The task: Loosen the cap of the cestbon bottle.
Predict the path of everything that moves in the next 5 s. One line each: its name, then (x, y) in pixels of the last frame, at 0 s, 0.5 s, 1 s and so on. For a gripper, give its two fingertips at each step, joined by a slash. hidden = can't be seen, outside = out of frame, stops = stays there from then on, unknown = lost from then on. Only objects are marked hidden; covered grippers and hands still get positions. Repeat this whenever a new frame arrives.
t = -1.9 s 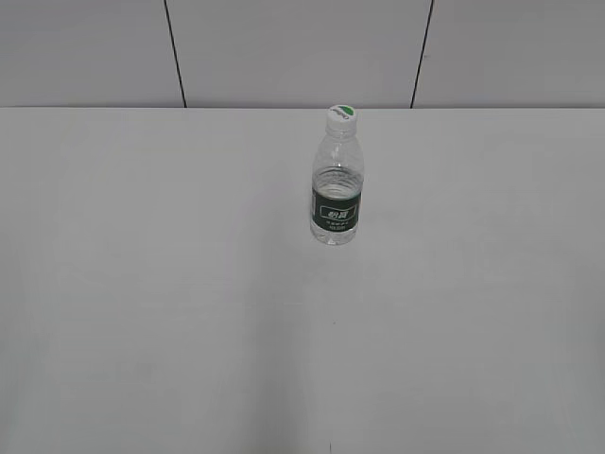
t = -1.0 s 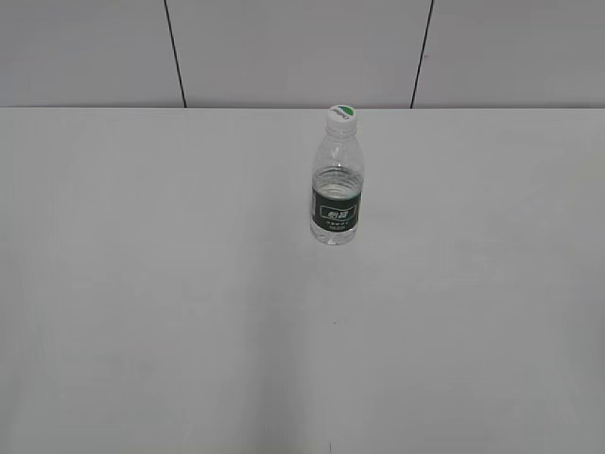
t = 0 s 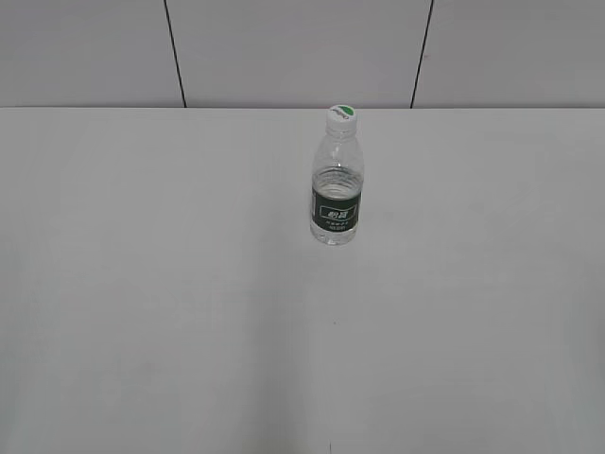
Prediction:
robot's left gripper: outside outside outside outside outside outside outside/(6, 118) (63, 155)/(103, 168) (134, 130)/(164, 150) (194, 143)/(221, 167) (263, 168)/(285, 193)

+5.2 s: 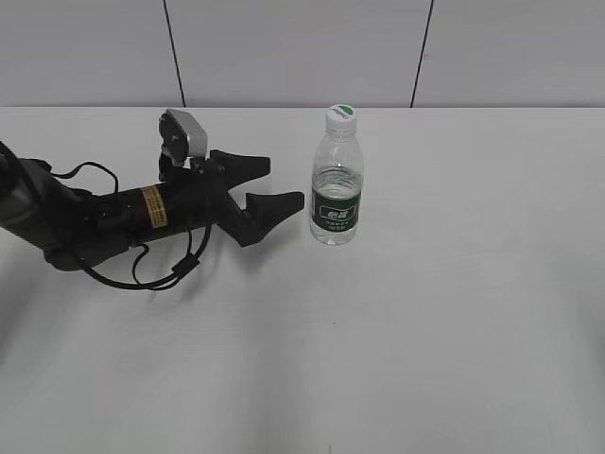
clear water bottle with green label: (337, 181) (337, 181) (336, 179) (338, 180) (346, 194) (355, 215) (357, 223) (357, 223) (358, 224) (368, 230) (369, 231)
white and green bottle cap: (341, 118) (341, 118) (339, 116) (341, 117) (350, 130) (361, 151) (364, 159) (364, 159) (365, 159) (375, 166) (377, 167)
robot's left gripper: (285, 171)/(305, 196) (332, 189)/(352, 215) (335, 184)/(356, 209) (347, 191)/(362, 209) (362, 214)/(372, 236) (368, 228)/(375, 251) (371, 237)/(376, 263) (371, 238)/(375, 264) (371, 239)/(376, 264) (381, 246)/(386, 272) (381, 246)/(386, 272)
robot's right gripper: outside outside outside outside outside outside outside (556, 108)/(600, 110) (390, 138)/(428, 130) (361, 156)/(398, 144) (359, 169)/(395, 157)

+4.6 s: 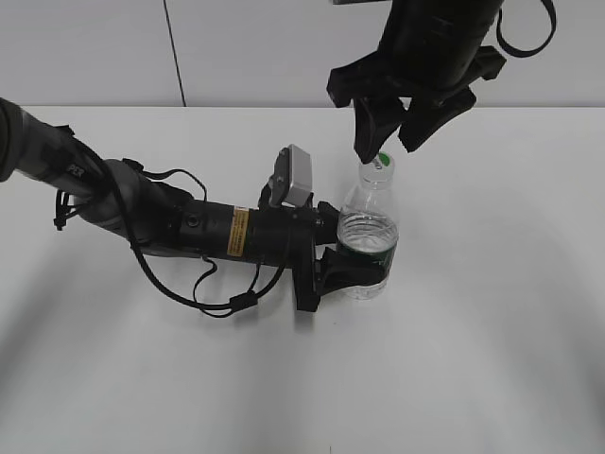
clear water bottle with green label: (369, 231) (369, 231) (369, 231) (369, 231) (370, 230) (370, 230) (370, 230) (370, 231) (370, 231) (359, 224) (331, 208)
white and green bottle cap: (376, 166) (377, 167) (377, 167) (378, 167) (379, 164) (377, 152) (370, 126) (365, 101) (387, 90) (477, 72) (502, 106)
robot's left gripper: (381, 246)/(386, 272) (381, 246)/(386, 272) (381, 246)/(386, 272) (381, 246)/(386, 272) (382, 247)/(386, 272) (382, 247)/(387, 272) (382, 246)/(386, 271) (382, 247)/(386, 272) (382, 247)/(386, 272) (376, 243)/(380, 267) (334, 217)/(339, 238)
robot's right gripper: (361, 158)/(398, 147) (359, 170)/(395, 158) (357, 178)/(392, 166) (362, 177)/(388, 167) (386, 181)/(377, 157) (386, 180)/(364, 159) (370, 143)/(349, 121) (365, 119)/(364, 93) (356, 101)/(385, 96) (459, 75)/(489, 72) (507, 94)/(536, 91)

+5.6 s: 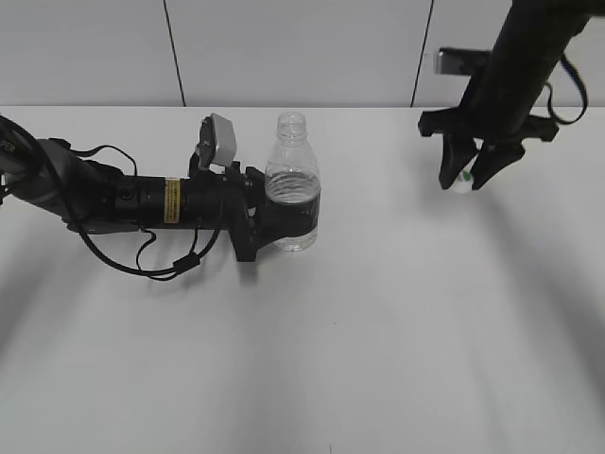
clear water bottle with green label: (292, 185) (298, 196) (302, 203) stops
white and green bottle cap: (460, 181) (451, 207) (445, 223) stops
robot's left gripper: (308, 202)/(314, 222) (311, 209)/(315, 229) (319, 220)/(321, 242) (317, 221)/(320, 251) (275, 238)/(271, 269) (220, 129)/(235, 155) (115, 47)/(152, 67) outside/(10, 90) (11, 186)/(53, 198) outside/(35, 242) outside/(19, 226)
robot's right gripper: (445, 188)/(468, 187) (431, 225)/(453, 225) (421, 226)/(462, 224) (421, 215)/(463, 212) (430, 185)/(474, 182) (435, 182)/(481, 178) (447, 152)/(495, 147) (458, 138)/(507, 132) (494, 139)/(546, 129) (597, 124)/outside outside

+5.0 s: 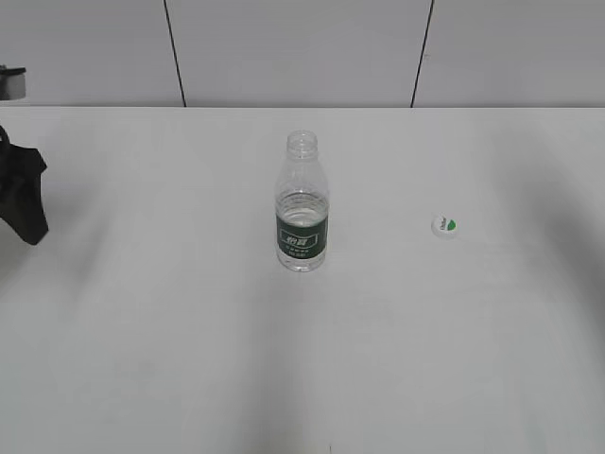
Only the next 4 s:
robot's left gripper: outside/(25, 224) outside outside outside outside stops

